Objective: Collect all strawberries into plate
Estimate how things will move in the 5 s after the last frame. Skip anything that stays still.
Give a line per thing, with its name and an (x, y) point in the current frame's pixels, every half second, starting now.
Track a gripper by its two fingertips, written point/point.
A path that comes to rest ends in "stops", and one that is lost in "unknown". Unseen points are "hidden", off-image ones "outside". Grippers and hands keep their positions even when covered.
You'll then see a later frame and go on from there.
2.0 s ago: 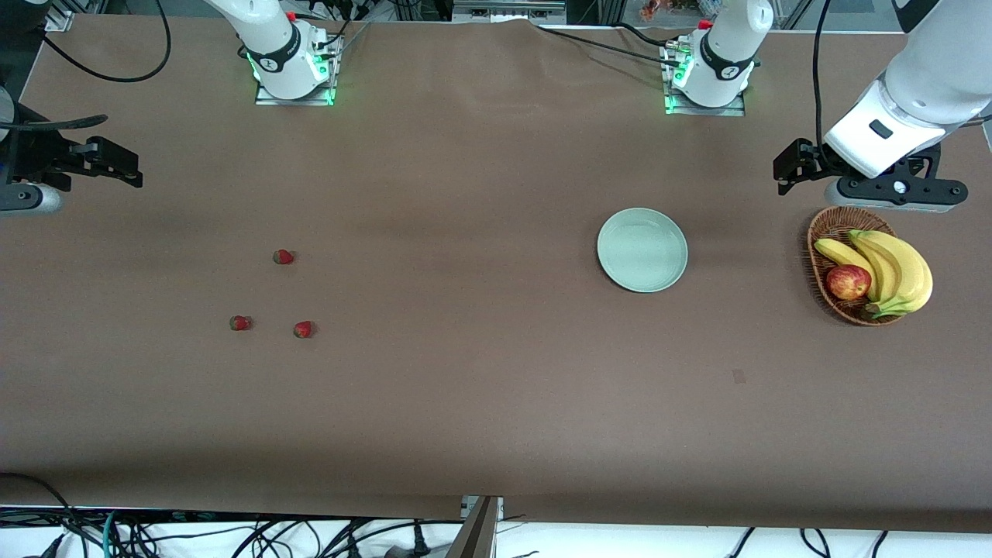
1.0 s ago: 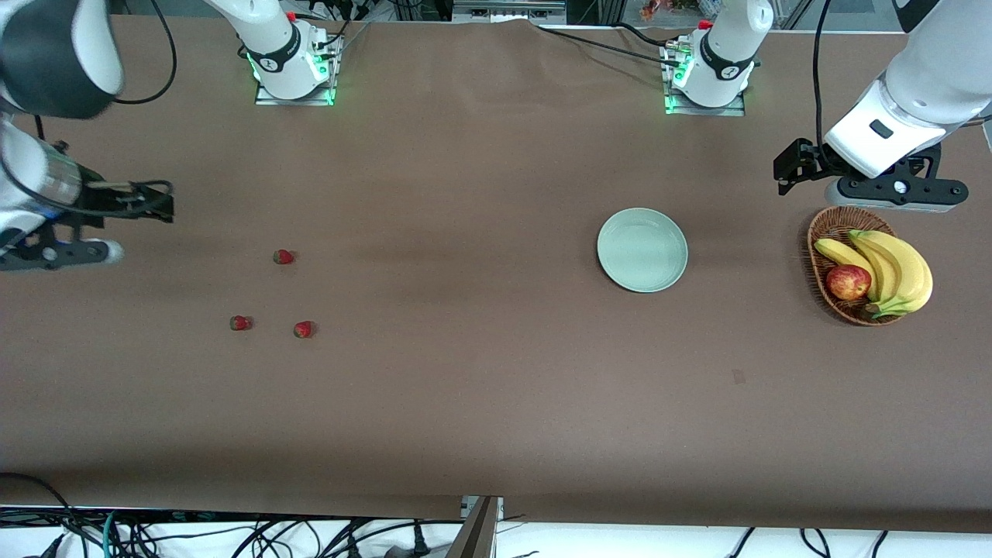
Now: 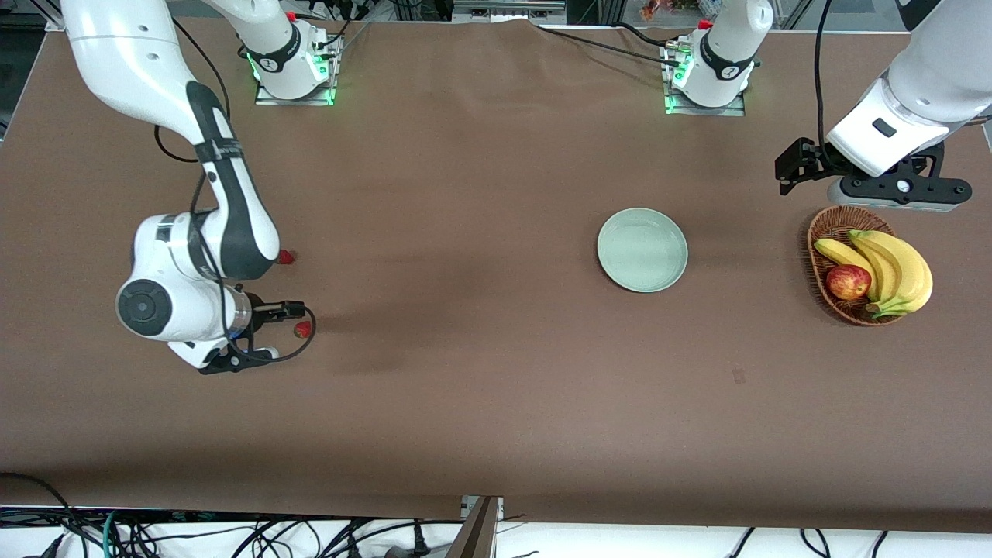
red strawberry: (304, 329) hidden hidden (310, 326) (319, 322) hidden hidden hidden (544, 245) (544, 245) hidden
robot's left gripper: (783, 190)/(849, 195) (783, 190)/(849, 195) (784, 190)/(850, 195) (785, 190)/(851, 195) (785, 190)/(851, 195) (786, 191)/(852, 195) (784, 184)/(849, 188) (778, 188)/(842, 193) (737, 200)/(795, 208) (602, 248)/(647, 260) (539, 241)/(579, 247)
robot's right gripper: (254, 320)/(297, 314) (271, 338)/(312, 331) (285, 333)/(316, 327) (294, 331)/(309, 329) (349, 311)/(364, 310) (472, 254)/(487, 257) (537, 238)/(550, 241) (532, 247)/(564, 253) (423, 276)/(468, 278) (311, 296)/(357, 288) (251, 293)/(292, 286)

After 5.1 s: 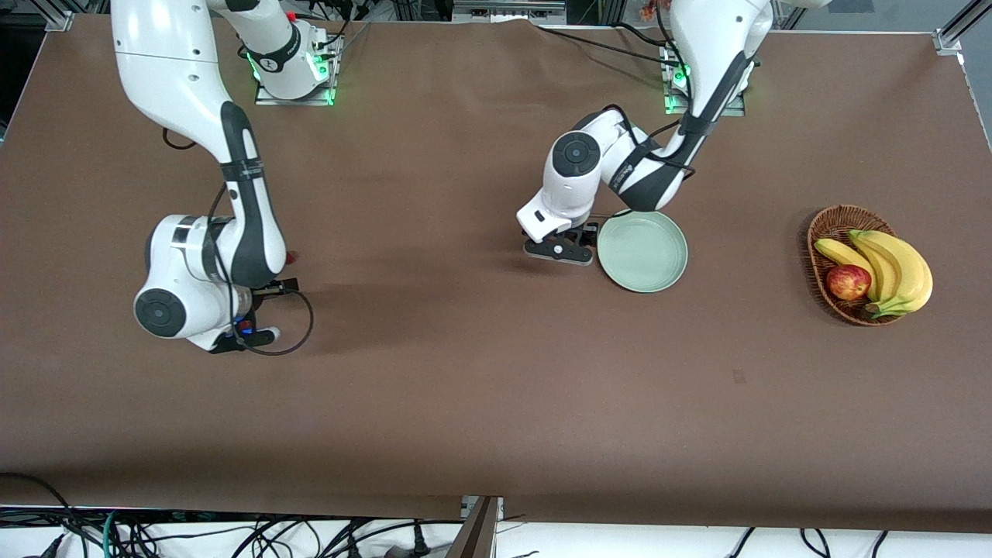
red strawberry: (284, 257) hidden hidden hidden (317, 271) (403, 268) (489, 266) (527, 268) (532, 273) (533, 274) hidden
robot's left gripper: (535, 240)/(575, 246) (532, 241)/(567, 246) (541, 249)/(555, 251) (583, 248)/(597, 251) (653, 267)/(667, 275) (652, 269)/(668, 279) (645, 263)/(680, 284) (665, 263)/(703, 283) (644, 256)/(681, 278) (550, 252)/(588, 268) (517, 262)/(554, 276)
robot's right gripper: (248, 291)/(288, 284) (252, 268)/(290, 263) (269, 255)/(294, 251) (274, 256)/(290, 254) (308, 274)/(323, 272) (420, 258)/(435, 261) (500, 261)/(514, 265) (521, 258)/(541, 264) (454, 284)/(494, 293) (332, 302)/(375, 304) (241, 313)/(284, 306)

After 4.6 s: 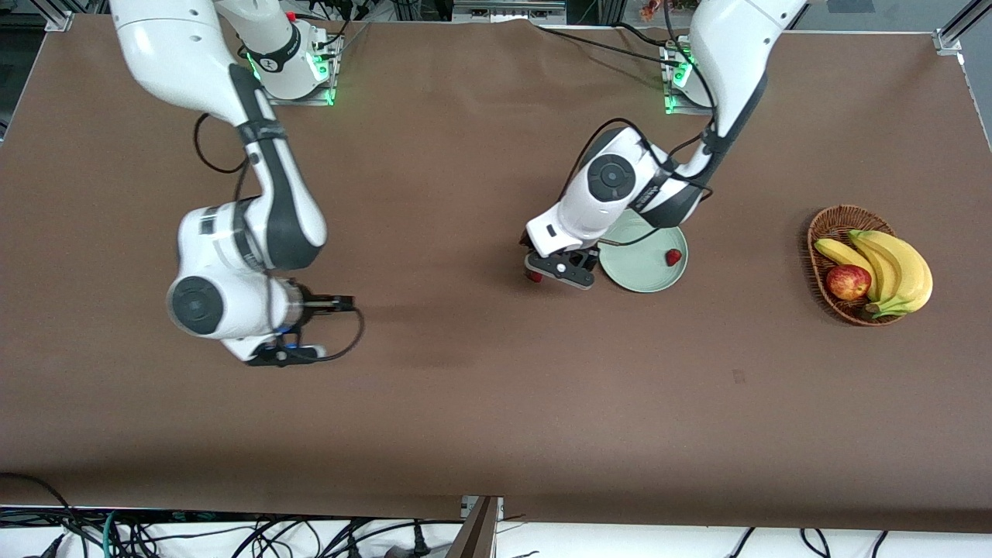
red strawberry: (533, 274) hidden hidden hidden hidden hidden hidden hidden hidden hidden (620, 260)
robot's left gripper: (531, 253)/(570, 268) (517, 264)/(555, 278) (525, 270)/(543, 276) (546, 272)/(561, 276) (608, 257)/(623, 262) (622, 256)/(637, 261) (611, 251)/(649, 264) (628, 259)/(669, 271) (625, 259)/(666, 271) (587, 251)/(628, 258) (523, 252)/(563, 252)
robot's right gripper: (304, 306)/(347, 305) (232, 317)/(275, 308) (222, 335)/(262, 325) (226, 333)/(260, 323) (234, 331)/(248, 326) (288, 323)/(302, 317) (432, 283)/(448, 283) (505, 269)/(519, 271) (483, 275)/(522, 279) (354, 302)/(400, 296) (248, 281)/(298, 274)

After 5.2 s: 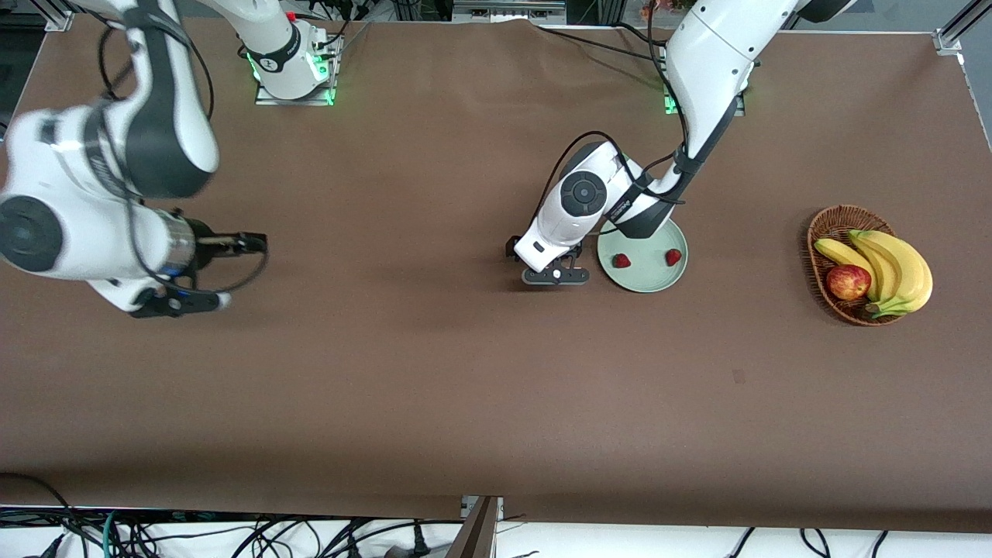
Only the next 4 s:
robot's left gripper: (517, 257)/(555, 258) (526, 257)/(544, 257) (549, 249)/(563, 249) (619, 239)/(634, 240) (629, 240)/(645, 241) (629, 248)/(670, 250) (661, 250)/(715, 247) (738, 236)/(798, 239) (809, 209)/(876, 209)
robot's right gripper: (209, 252)/(261, 247) (139, 201)/(195, 197) (83, 165)/(145, 163) (87, 171)/(148, 170) stops

